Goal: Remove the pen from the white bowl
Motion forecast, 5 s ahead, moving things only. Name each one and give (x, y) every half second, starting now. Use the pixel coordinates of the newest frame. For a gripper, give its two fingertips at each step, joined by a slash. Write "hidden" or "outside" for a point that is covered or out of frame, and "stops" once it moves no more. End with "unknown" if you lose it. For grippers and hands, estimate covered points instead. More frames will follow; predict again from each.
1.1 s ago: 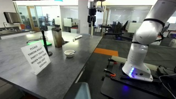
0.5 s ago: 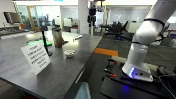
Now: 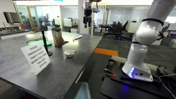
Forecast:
gripper: (89, 27)/(86, 28) (79, 33)/(75, 34) (75, 42)/(72, 44) (74, 47)/(71, 49) (72, 49)/(70, 51) (72, 51)/(70, 52) (73, 52)/(71, 54) (71, 52)/(71, 53) (70, 46)/(70, 46) (72, 49)/(70, 50) (73, 51)/(71, 53)

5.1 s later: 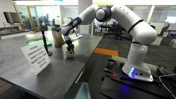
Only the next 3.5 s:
blue and grey pen: (71, 53) (71, 53) (72, 51) (73, 47) (76, 45) (77, 48) (80, 50) (81, 53)
gripper: (73, 52)/(71, 53) (73, 54)/(72, 55) (72, 53)/(72, 53) (73, 46)/(73, 47) (76, 46)/(76, 46) (77, 48)/(76, 48) (81, 50)/(80, 51) (82, 48)/(78, 48)

